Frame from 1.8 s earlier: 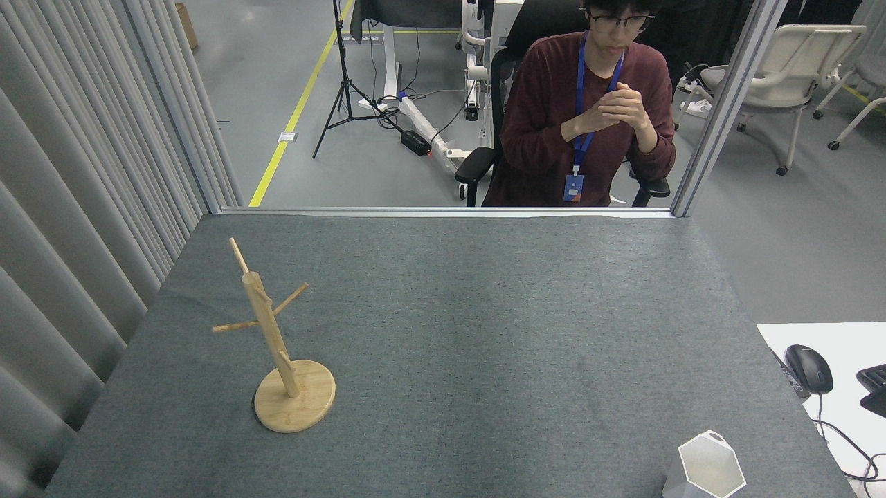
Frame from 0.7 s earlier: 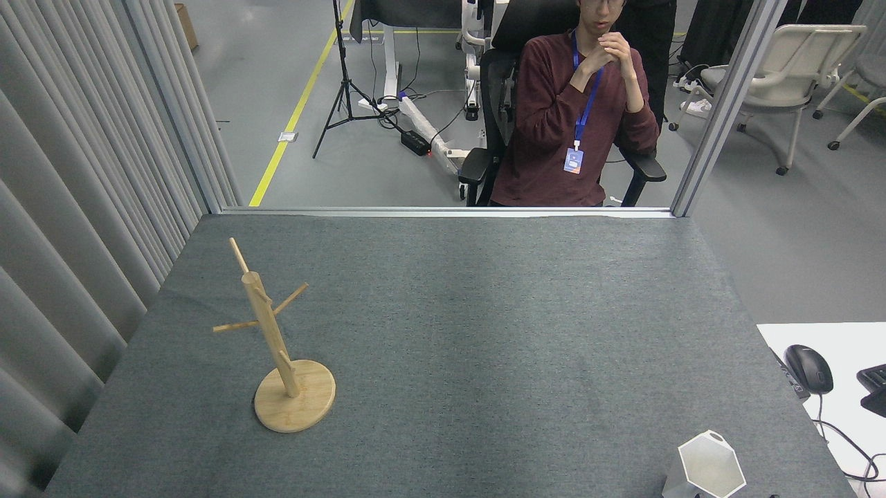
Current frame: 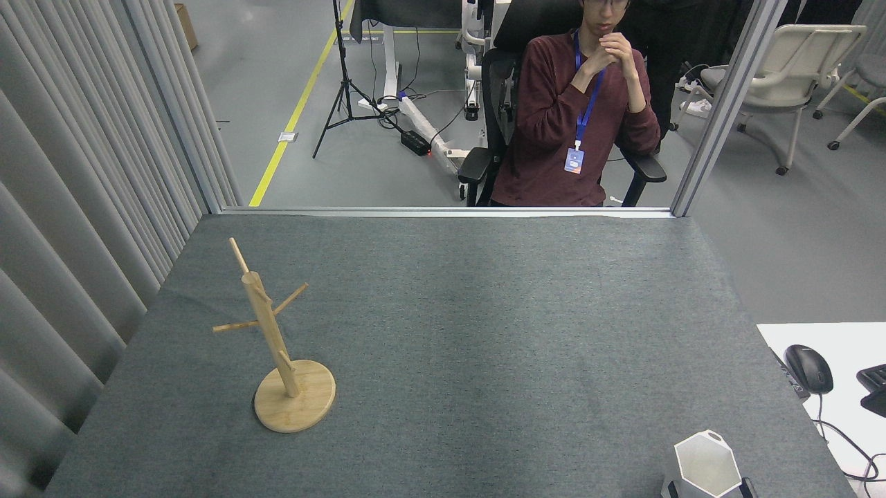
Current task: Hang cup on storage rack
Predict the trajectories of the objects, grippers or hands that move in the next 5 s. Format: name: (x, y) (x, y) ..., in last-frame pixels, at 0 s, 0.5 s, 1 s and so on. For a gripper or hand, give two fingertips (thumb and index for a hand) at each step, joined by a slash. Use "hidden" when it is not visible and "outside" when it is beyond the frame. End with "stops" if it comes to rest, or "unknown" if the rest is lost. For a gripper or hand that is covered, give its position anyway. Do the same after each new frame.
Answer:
white hexagonal cup: (702, 470) (703, 472) (705, 470) (710, 446) (645, 421) (528, 411) (467, 427) (436, 450) (424, 458) stops
robot's left gripper: outside outside outside (137, 478)/(201, 491) (339, 420)/(391, 461) (412, 429)/(459, 485) (426, 434)/(472, 491) (425, 433)/(472, 489) (426, 429)/(472, 485) (443, 432)/(466, 460) (450, 435)/(461, 449)
robot's right gripper: (737, 477)/(673, 482) (732, 469)/(669, 474) (724, 465)/(664, 468) (716, 448)/(678, 450) (664, 398)/(624, 406) (522, 386)/(482, 403) (473, 407)/(433, 430) (438, 436)/(398, 465) (430, 443)/(388, 473) (434, 444)/(393, 474) (443, 442)/(386, 483)

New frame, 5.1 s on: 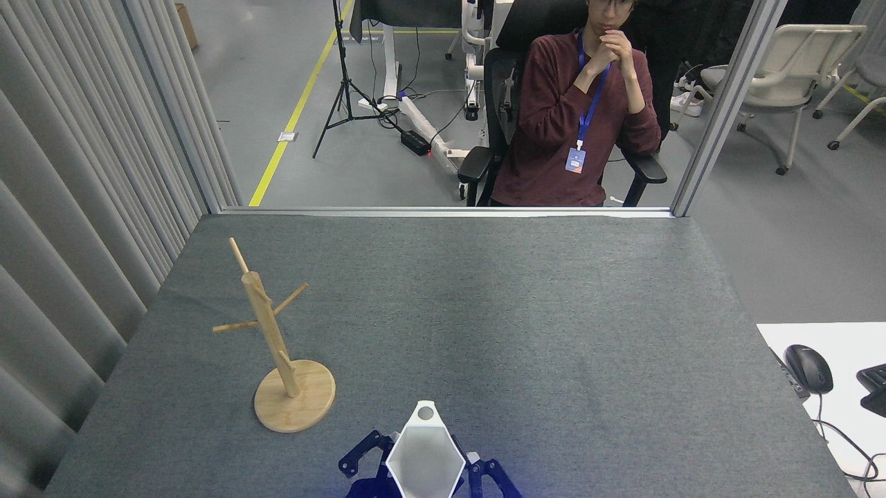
white hexagonal cup: (425, 457) (426, 454) (427, 454) (426, 454) (349, 426) (229, 411) (224, 381) (217, 373) (213, 362) (225, 361) (238, 359)
robot's left gripper: (450, 435)/(461, 448) (449, 434)/(461, 448) (450, 435)/(462, 449) (448, 435)/(461, 450) (369, 401)/(384, 413) (240, 384)/(260, 391) (229, 353)/(248, 360) (220, 351)/(239, 359) (217, 341)/(237, 349) (229, 340)/(248, 349) (240, 336)/(258, 347)
robot's right gripper: (447, 442)/(385, 487) (448, 437)/(384, 483) (460, 416)/(390, 463) (679, 374)/(616, 366) (727, 477)/(663, 477) (731, 488)/(665, 489) stops

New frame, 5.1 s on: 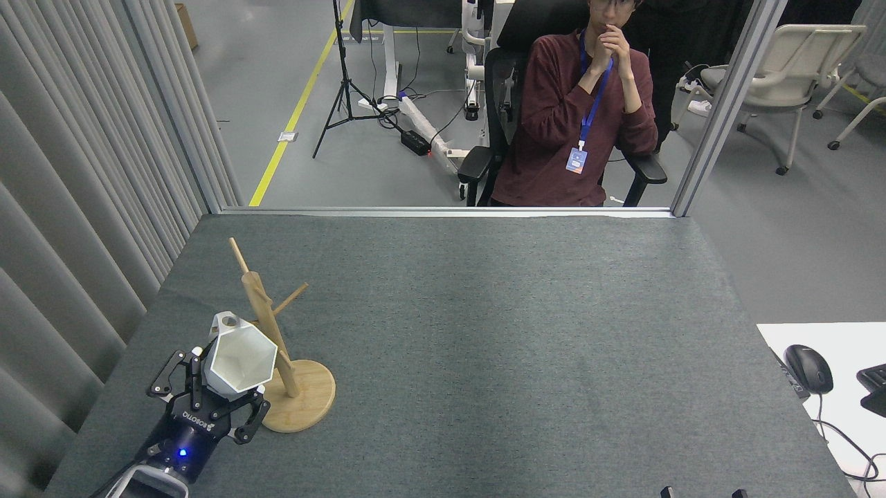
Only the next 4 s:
hand on the left: (605, 32)/(616, 29) (605, 32)/(616, 29) (605, 32)/(616, 29) (605, 33)/(616, 30) (605, 33)/(616, 30) (605, 33)/(616, 30) (605, 33)/(616, 30) (608, 53)/(618, 55) (613, 82)/(622, 91)
hand on the right: (612, 29)/(602, 32) (612, 29)/(602, 32) (612, 29)/(602, 32) (612, 30)/(602, 33) (612, 30)/(602, 33) (612, 30)/(602, 33) (612, 30)/(602, 33) (617, 54)/(606, 59) (624, 89)/(612, 95)
robot's left gripper: (243, 337)/(260, 348) (237, 336)/(277, 364) (231, 330)/(280, 364) (233, 337)/(281, 372) (234, 350)/(282, 384) (232, 373)/(280, 406) (220, 426)/(271, 458) (155, 478)/(215, 488) (110, 486)/(174, 483)

